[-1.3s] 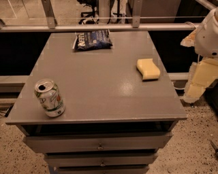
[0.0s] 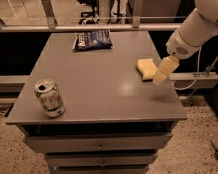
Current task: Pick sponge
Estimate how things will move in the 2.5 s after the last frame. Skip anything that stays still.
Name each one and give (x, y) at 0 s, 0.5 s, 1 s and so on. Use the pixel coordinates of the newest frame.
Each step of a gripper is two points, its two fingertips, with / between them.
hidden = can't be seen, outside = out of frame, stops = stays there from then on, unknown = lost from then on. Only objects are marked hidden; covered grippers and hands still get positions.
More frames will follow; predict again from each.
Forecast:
yellow sponge: (148, 69) (148, 69) (148, 68) (148, 66) (144, 60) (140, 56)
robot gripper: (156, 83)/(168, 51) (142, 84)/(155, 59) (139, 79)/(149, 64) (140, 72)/(146, 64) (137, 65)/(143, 58) (134, 60)/(139, 54)

